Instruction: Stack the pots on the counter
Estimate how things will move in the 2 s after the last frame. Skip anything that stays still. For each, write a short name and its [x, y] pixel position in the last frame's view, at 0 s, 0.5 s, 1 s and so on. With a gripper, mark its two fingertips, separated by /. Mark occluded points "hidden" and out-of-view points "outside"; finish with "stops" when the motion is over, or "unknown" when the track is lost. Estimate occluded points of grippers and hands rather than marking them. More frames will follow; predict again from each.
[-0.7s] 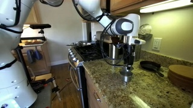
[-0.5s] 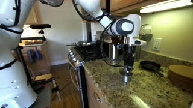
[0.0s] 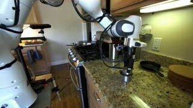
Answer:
gripper: [128, 73]/[126, 69] [128, 74]/[125, 70] [128, 73]/[125, 69] [125, 71]/[123, 66] [123, 69]/[121, 64]

